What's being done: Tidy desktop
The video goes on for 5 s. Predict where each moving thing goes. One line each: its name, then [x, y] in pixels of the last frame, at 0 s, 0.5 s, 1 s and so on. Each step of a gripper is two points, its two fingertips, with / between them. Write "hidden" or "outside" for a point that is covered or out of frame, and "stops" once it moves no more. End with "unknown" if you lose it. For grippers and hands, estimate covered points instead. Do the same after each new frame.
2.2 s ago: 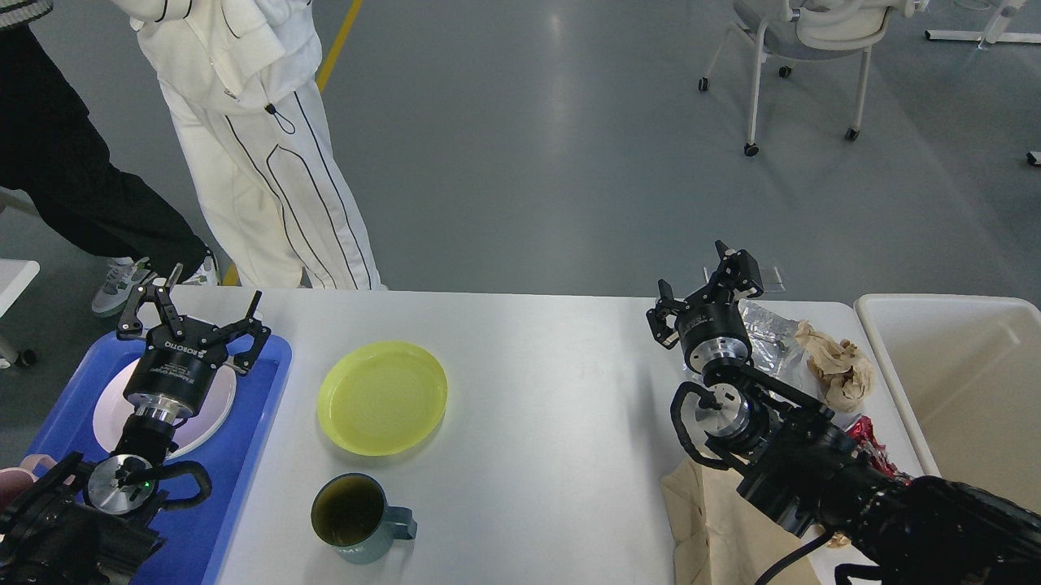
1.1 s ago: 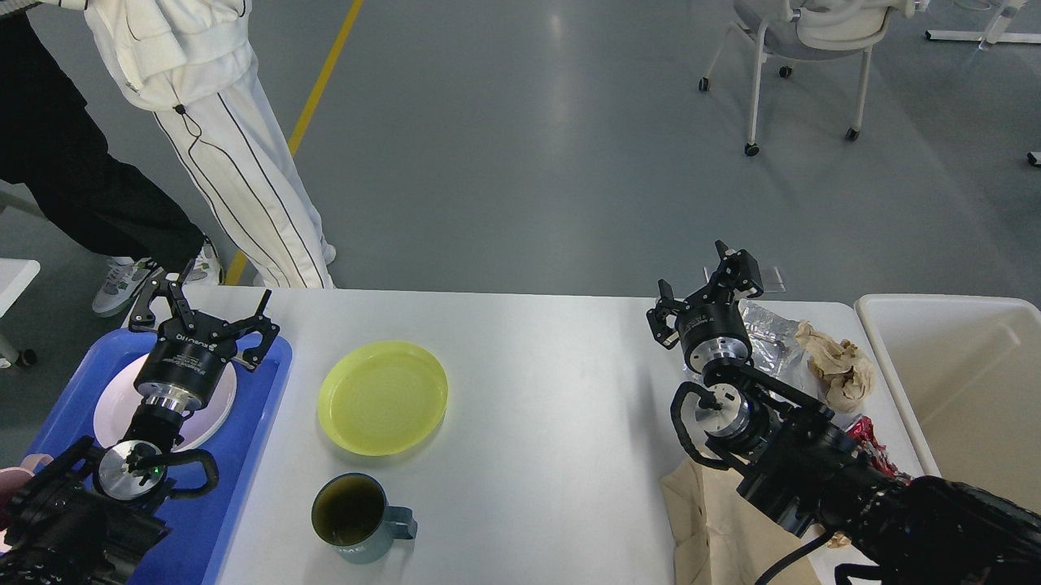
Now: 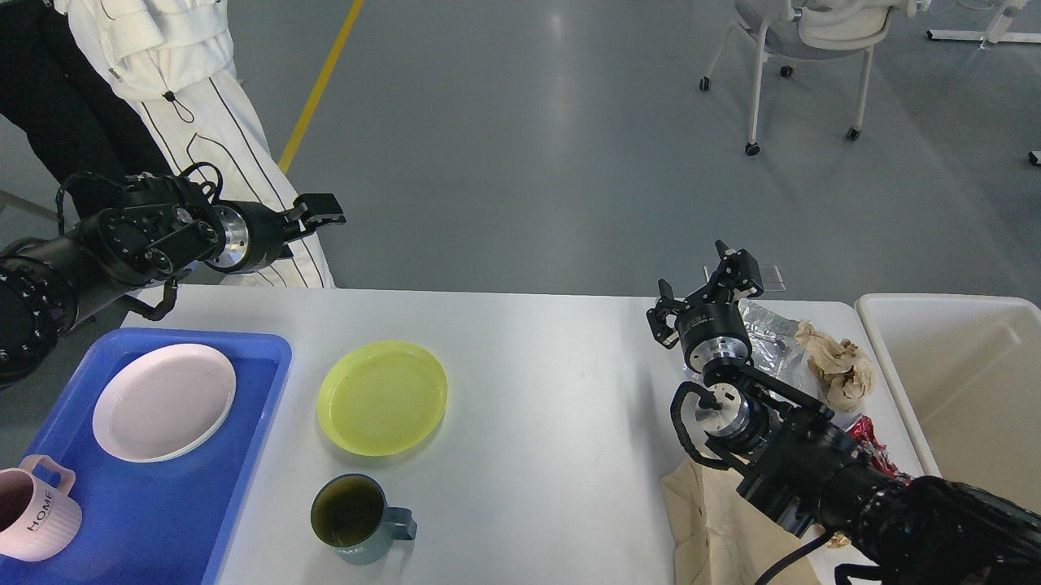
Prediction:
robot's left gripper: [337, 209]/[289, 241] [400, 325]/[341, 347] [370, 259]/[301, 265] [382, 279]/[314, 282] [383, 292]/[315, 295] [388, 337]/[320, 342] [336, 464]/[259, 462] [330, 489]/[256, 479] [339, 510]/[270, 503] [352, 523]/[292, 519] [336, 537]/[315, 536]

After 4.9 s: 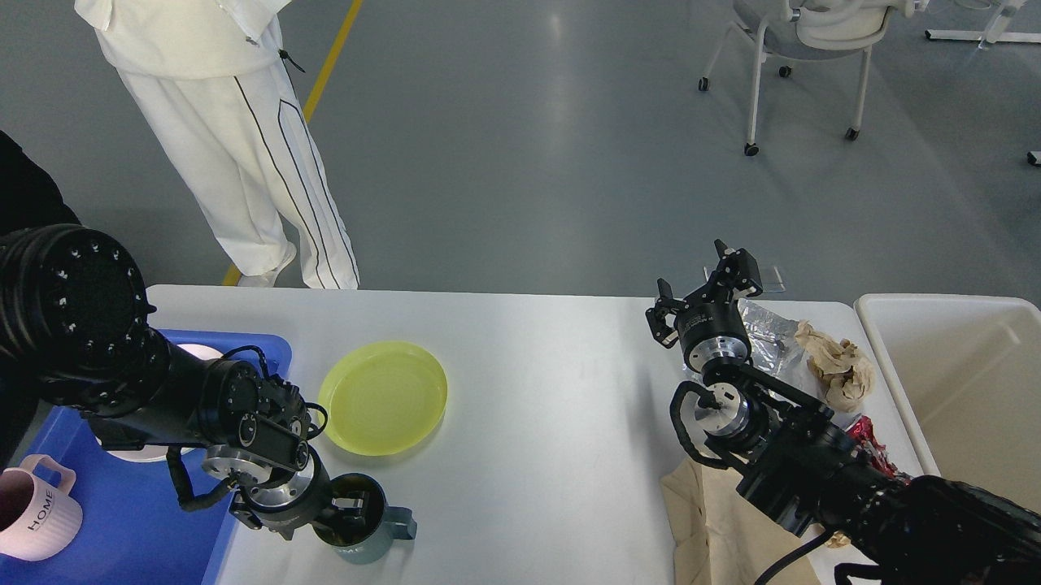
teal mug: [358, 518] [356, 531] [352, 531] [292, 517] [197, 529] [120, 536] [102, 527] [118, 533] [113, 540] stops
robot's left gripper: [344, 532]/[303, 530] [330, 534]/[330, 534] [327, 536]/[327, 536] [277, 408]/[277, 408] [161, 442]/[161, 442] [73, 569]/[73, 569] [62, 540]/[62, 540] [108, 538]/[68, 545] [98, 509]/[9, 532] [121, 400]/[33, 431] [252, 316]/[187, 355]

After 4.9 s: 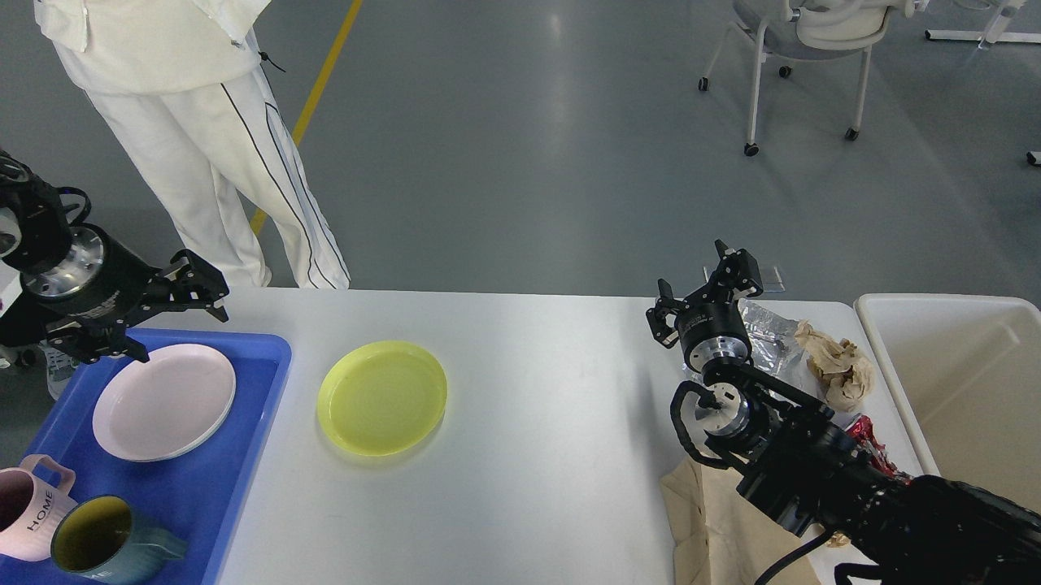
yellow plate: [382, 398] [382, 398] [382, 398] [382, 398] [385, 397] [397, 405] [374, 366] [194, 273] [113, 377] [135, 377] [139, 386]
robot's left gripper: [230, 311]/[160, 349] [307, 384]/[249, 428] [321, 407]/[276, 458] [333, 413]/[305, 451] [348, 440]/[345, 444] [348, 451]/[348, 451] [327, 404]/[327, 404] [96, 278]/[96, 278] [17, 407]/[17, 407] [62, 418]/[62, 418] [65, 424]/[65, 424]

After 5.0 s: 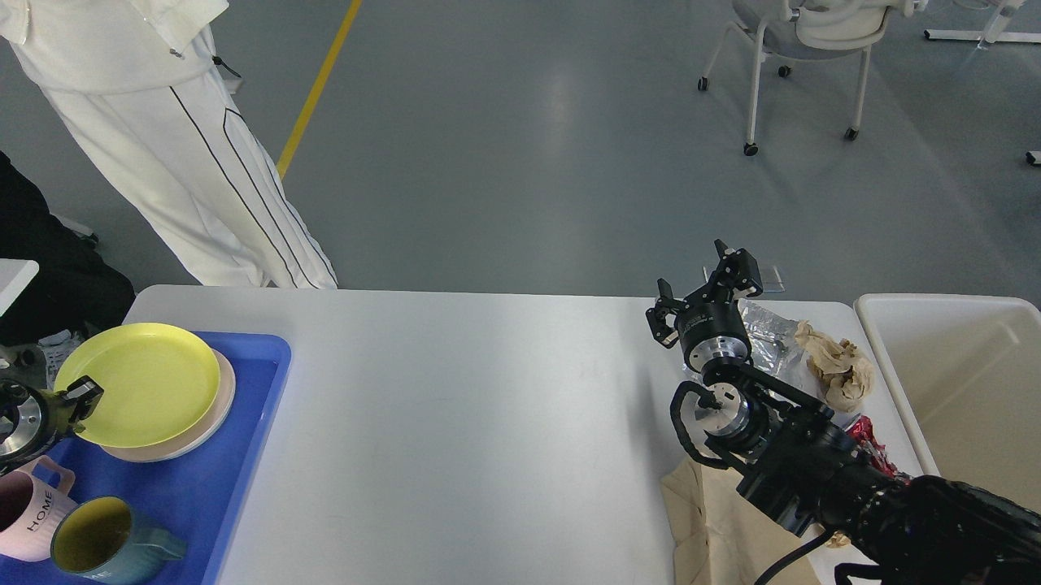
yellow plate: [138, 385] [164, 398] stops
robot's left gripper: [66, 425]/[66, 425] [98, 403]/[56, 440] [36, 316]/outside [64, 280]/[20, 346] [109, 215]/[120, 287] [209, 201]/[253, 256] [214, 256]/[275, 295] [188, 253]/[259, 280] [182, 254]/[253, 280] [174, 254]/[247, 277] [173, 254]/[246, 277]
robot's right gripper: [715, 241]/[664, 277] [715, 241]/[664, 277] [715, 241]/[664, 277] [716, 241]/[664, 277] [716, 241]/[664, 277] [716, 241]/[665, 278] [715, 241]/[664, 277] [716, 241]/[664, 277] [716, 241]/[665, 277] [716, 242]/[665, 278] [704, 222]/[655, 261]

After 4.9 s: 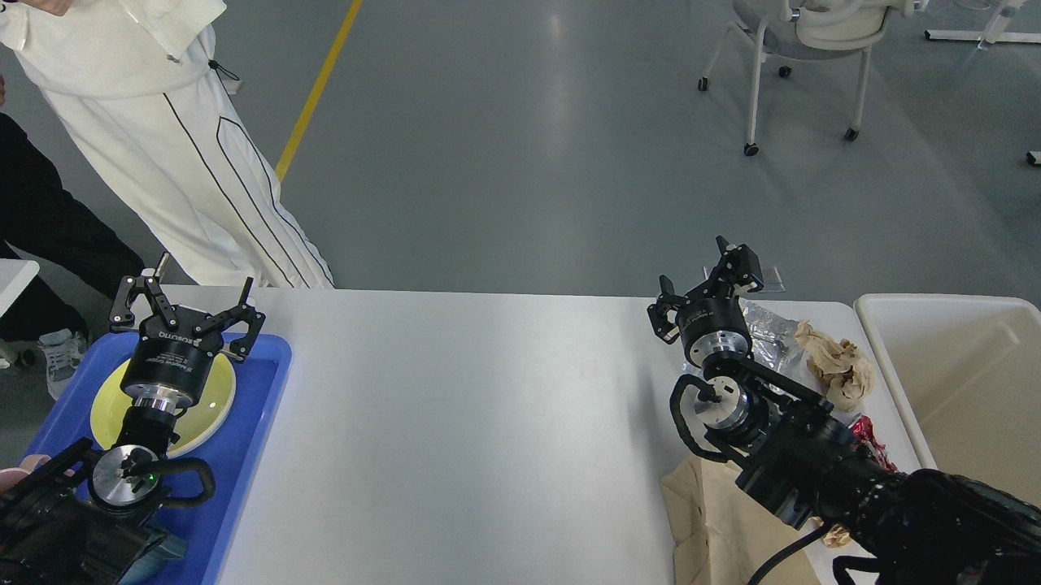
robot's right gripper: [712, 230]/[661, 267] [693, 224]/[646, 266] [681, 152]/[632, 197] outside/[790, 58] [768, 21]/[799, 73] [712, 114]/[737, 175] [736, 327]/[804, 350] [745, 404]/[818, 428] [717, 490]/[794, 513] [696, 486]/[770, 513] [694, 479]/[767, 507]

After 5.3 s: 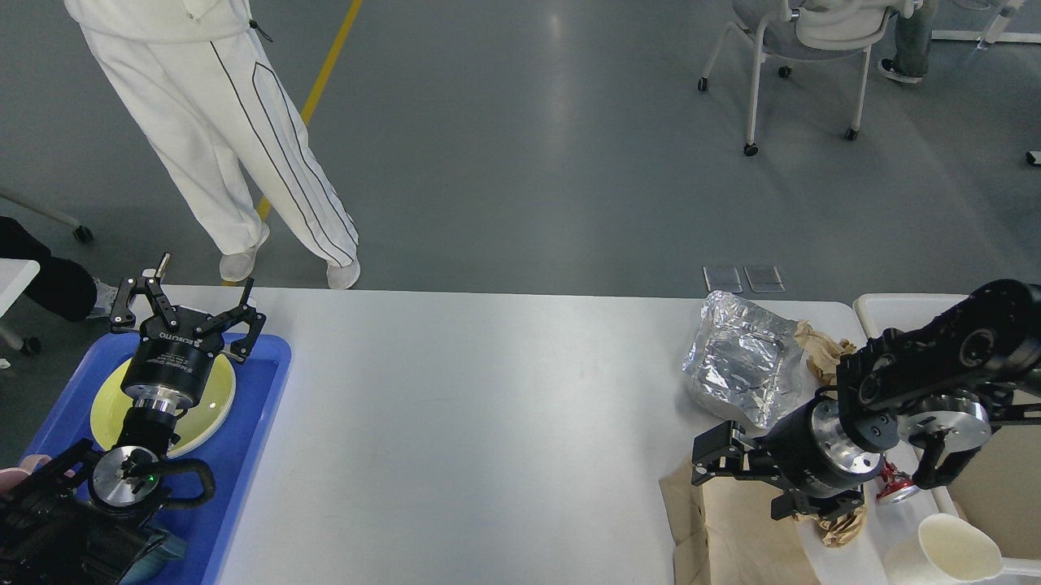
brown paper bag: [735, 522] [735, 522] [735, 522] [723, 526] [715, 499] [725, 400] [836, 319] [962, 333] [1004, 410] [974, 455] [960, 484]
robot's right gripper: [696, 483]/[769, 512] [694, 492]/[767, 512] [672, 534]/[739, 543] [675, 541]/[675, 541] [690, 562]/[690, 562] [690, 431]/[690, 431] [820, 276]/[820, 276] [955, 330]/[955, 330] [1025, 365]/outside [1021, 368]/outside [964, 282]/[1013, 331]

